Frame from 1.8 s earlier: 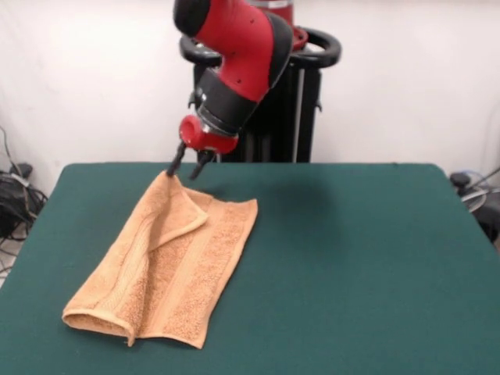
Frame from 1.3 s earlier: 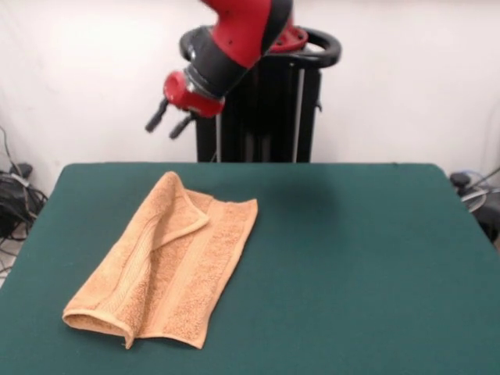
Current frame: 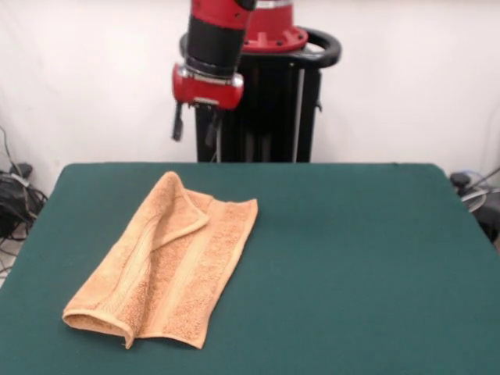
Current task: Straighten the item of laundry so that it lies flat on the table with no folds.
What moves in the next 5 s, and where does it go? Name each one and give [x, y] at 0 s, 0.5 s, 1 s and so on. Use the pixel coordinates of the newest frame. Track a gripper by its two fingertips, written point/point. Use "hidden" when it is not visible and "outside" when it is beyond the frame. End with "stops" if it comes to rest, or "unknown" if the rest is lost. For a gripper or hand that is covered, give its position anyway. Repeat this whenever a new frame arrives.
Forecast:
gripper: [203, 139]/[181, 136] [254, 156]/[230, 158] [282, 180]/[259, 184] [293, 226]/[272, 231] [292, 227]/[271, 231] [292, 227]/[272, 230] [282, 217]/[261, 219] [275, 213]/[255, 215] [267, 218]/[248, 218] stops

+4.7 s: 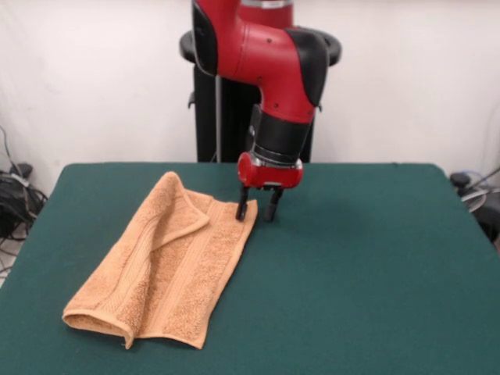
gripper: [265, 218]/[247, 218] [263, 219]/[254, 219] [260, 219]/[260, 219] [260, 219]/[260, 219] [259, 219]/[259, 219] [260, 219]/[242, 218] [259, 219]/[242, 218] [259, 219]/[242, 217] [256, 220]/[241, 215] [251, 221]/[236, 216] [243, 222]/[228, 216]

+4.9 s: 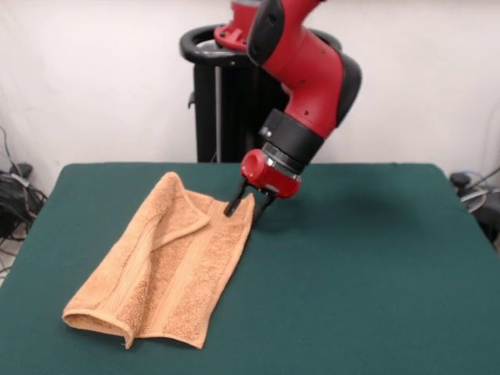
orange towel: [166, 264] [161, 265] [143, 268] [125, 270] [123, 270] [123, 270] [124, 270] [128, 269] [133, 268] [140, 268] [149, 268]
gripper: [247, 222]/[232, 216] [224, 225]/[210, 218] [176, 230]/[173, 228] [140, 229]/[140, 229] [138, 229]/[138, 229] [138, 229]/[138, 229] [141, 229]/[141, 229] [156, 228]/[156, 228] [170, 228]/[170, 228] [180, 229]/[180, 229] [197, 230]/[197, 230]

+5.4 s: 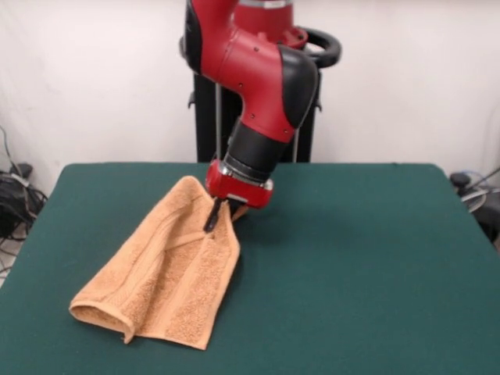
orange towel: [164, 269] [178, 270] [184, 269] [213, 267] [261, 262] [276, 258] [278, 257] stops
gripper: [215, 232]/[215, 232] [229, 233]/[229, 233] [232, 233]/[232, 233] [252, 231]/[252, 231] [296, 227]/[296, 227] [310, 222]/[301, 219] [312, 223]/[296, 216] [317, 219]/[300, 213] [360, 194]/[340, 191] [410, 177]/[388, 179] [342, 171]/[321, 169]

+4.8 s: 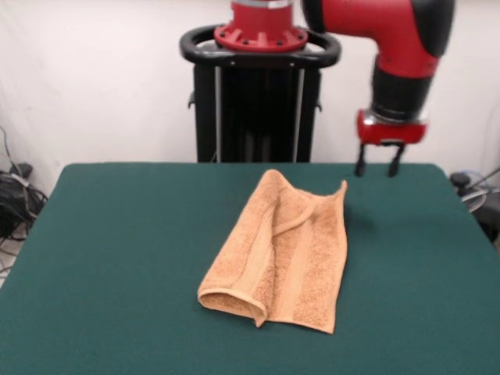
gripper: [396, 174]/[373, 175] [297, 168]/[278, 164] [243, 169]/[225, 164] [233, 187]/[216, 183] [232, 189]/[215, 184] [233, 177]/[214, 172] [232, 144]/[211, 138] [242, 156]/[219, 153] [271, 172]/[248, 174] [301, 172]/[279, 176] [314, 202]/[293, 206]

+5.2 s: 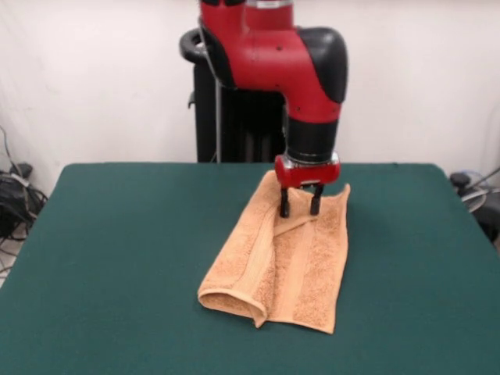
orange towel: [281, 255] [282, 255] [282, 255] [282, 255] [281, 255] [262, 245] [243, 237] [233, 236] stops
gripper: [312, 213]/[293, 216] [311, 213]/[295, 215] [304, 214]/[303, 214] [304, 214]/[303, 214] [304, 214]/[303, 214] [271, 201]/[269, 201] [222, 184]/[221, 184] [214, 192]/[204, 190] [215, 194]/[196, 191] [211, 193]/[192, 190] [212, 195]/[192, 193]

